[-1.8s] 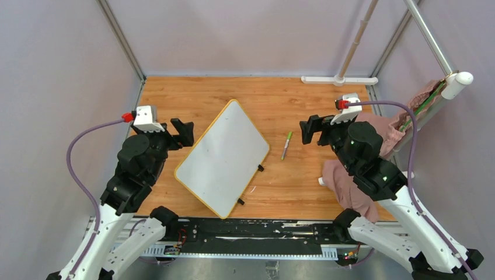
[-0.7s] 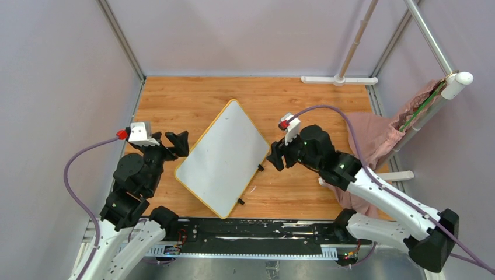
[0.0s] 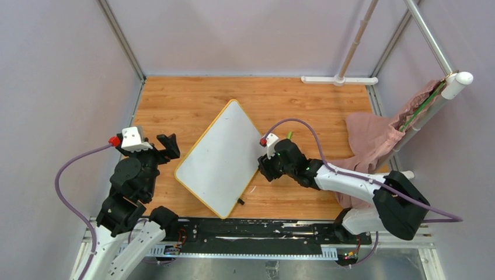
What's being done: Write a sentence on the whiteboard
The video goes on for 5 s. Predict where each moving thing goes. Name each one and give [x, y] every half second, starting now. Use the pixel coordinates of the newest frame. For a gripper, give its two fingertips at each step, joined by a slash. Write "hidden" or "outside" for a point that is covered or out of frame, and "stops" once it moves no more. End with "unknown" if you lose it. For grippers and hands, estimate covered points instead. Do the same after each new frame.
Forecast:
yellow-framed whiteboard: [224, 159] [224, 159] [224, 159] [224, 159] [225, 158] [228, 151] [239, 132] [241, 117] [241, 108] stops
robot's right gripper: [261, 171]/[269, 164] [259, 173]/[268, 165] [259, 173]/[267, 166] [260, 170]/[264, 166] [260, 170]/[263, 168] [264, 166]/[267, 164] [272, 157]/[275, 157] [268, 148]/[271, 148] [264, 142]/[267, 142] [262, 140]/[266, 140] [263, 149]/[276, 148]

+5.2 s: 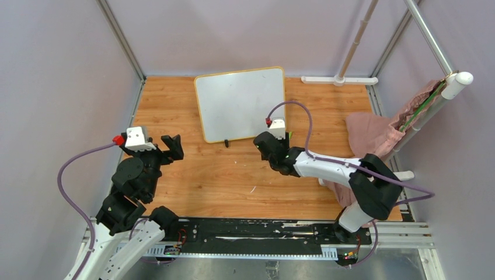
white marker: [286, 147] [286, 147] [286, 147] [287, 147] [291, 153] [280, 152] [270, 158] [262, 155] [257, 154] [253, 153] [250, 153]
green marker cap: [290, 135] hidden hidden hidden hidden [275, 137] [263, 142] [255, 140] [250, 139] [246, 138] [244, 137]
robot's left gripper: [152, 138]/[179, 134] [156, 138]/[182, 135] [156, 138]/[182, 135] [156, 138]/[182, 135] [159, 138]/[185, 136] [171, 135]/[195, 136] [220, 128]/[234, 135] [239, 127]/[247, 132] [244, 130]/[251, 134] [246, 132]/[249, 134] [248, 133]/[248, 134]
robot's right gripper: [268, 149]/[281, 148] [281, 150]/[294, 151] [281, 151]/[291, 153] [286, 150]/[289, 150] [293, 155]/[293, 155] [282, 155]/[282, 155] [272, 162]/[272, 162] [265, 160]/[265, 159] [257, 158]/[257, 158] [253, 156]/[253, 156] [250, 157]/[252, 155]

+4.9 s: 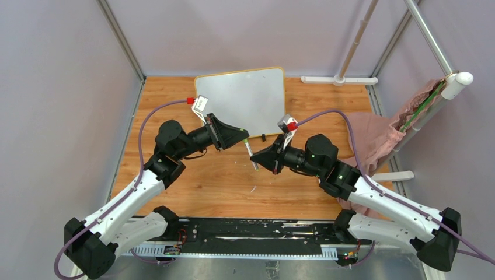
white marker: [250, 153] [249, 153] [247, 156] [248, 160] [258, 166] [276, 166] [294, 167] [302, 167] [302, 167] [302, 167] [290, 169]
green marker cap: [244, 137] [243, 137] [239, 139] [236, 139] [225, 129] [227, 148] [229, 167] [230, 175] [231, 175] stops
robot's left gripper: [248, 133]/[248, 134] [246, 133]/[247, 134] [243, 137]/[243, 138] [240, 138]/[241, 139] [228, 122]/[229, 123] [226, 150]/[228, 150] [231, 168]/[233, 169] [232, 174]/[234, 175] [232, 173]/[235, 175] [233, 173]/[237, 174] [230, 167]/[239, 170]
robot's right gripper: [251, 156]/[251, 156] [245, 157]/[252, 150] [237, 151]/[240, 147] [239, 155]/[239, 154] [250, 159]/[251, 159] [286, 157]/[288, 156] [292, 160]/[293, 159] [296, 160]/[297, 159] stops

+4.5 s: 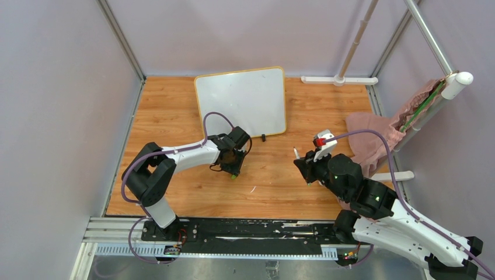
white marker: [302, 167] [289, 169] [277, 172] [266, 175] [267, 182] [267, 188] [264, 182] [262, 179] [261, 179] [258, 172] [261, 158]
robot's left gripper: [233, 173]/[237, 174] [230, 166]/[239, 169] [215, 125]/[235, 129] [228, 142]/[237, 164] [241, 164]/[240, 190] [246, 166]/[244, 190] [248, 171]/[246, 190] [248, 173]/[248, 184] [248, 176]/[248, 179] [248, 171]/[248, 172] [247, 163]/[248, 163]
robot's right gripper: [296, 159]/[297, 159] [296, 160]/[297, 159] [282, 164]/[283, 163] [256, 174]/[257, 172] [259, 184]/[259, 183] [258, 190]/[258, 189] [254, 183]/[254, 182] [252, 180]/[252, 179] [252, 181]/[252, 179] [252, 184]/[256, 169] [278, 171]/[284, 157]

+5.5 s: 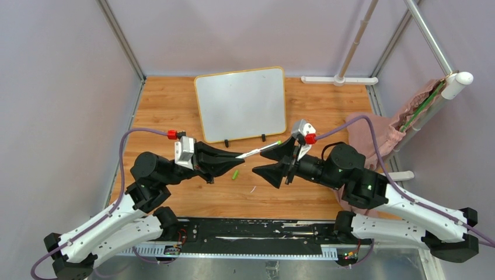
white marker: [258, 151] [257, 156] [257, 158] [258, 158] [261, 158] [268, 157] [274, 156] [280, 155] [263, 160] [255, 159] [254, 158]
robot's left gripper: [244, 157]/[245, 158] [243, 161]/[243, 162] [243, 164]/[243, 165] [243, 164]/[243, 165] [244, 164]/[244, 165] [228, 138]/[238, 165] [209, 134]/[228, 152] [219, 138]/[235, 160] [235, 143]/[241, 177] [239, 154]/[241, 169] [239, 156]/[240, 163]
robot's right gripper: [253, 168]/[260, 153] [247, 161]/[251, 150] [244, 159]/[245, 153] [244, 160]/[245, 156] [245, 160]/[245, 158] [262, 152]/[263, 149] [276, 141]/[278, 140] [266, 150]/[268, 148] [250, 161]/[251, 158] [242, 160]/[243, 158] [241, 159]/[242, 157]

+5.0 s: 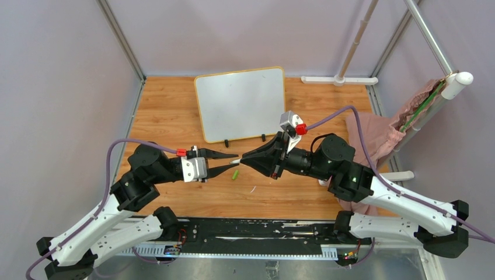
white marker: [254, 158] [254, 155] [254, 155] [254, 156] [253, 157] [252, 158] [251, 158] [251, 157] [260, 154] [291, 147] [294, 150]
robot's left gripper: [239, 156]/[240, 163] [240, 157]/[240, 160] [239, 157]/[239, 160] [238, 159]/[239, 161] [237, 159]/[238, 162] [236, 158]/[237, 161] [235, 159]/[236, 161] [235, 158]/[235, 161] [221, 136]/[234, 166] [188, 119]/[211, 124] [191, 119]/[200, 110]
robot's right gripper: [241, 159]/[242, 157] [241, 158]/[243, 154] [241, 162]/[245, 154] [241, 161]/[244, 155] [240, 161]/[246, 150] [241, 161]/[244, 153] [239, 160]/[241, 156] [239, 158]/[240, 156] [251, 152]/[252, 150] [282, 141]/[284, 139] [286, 145]/[288, 143]

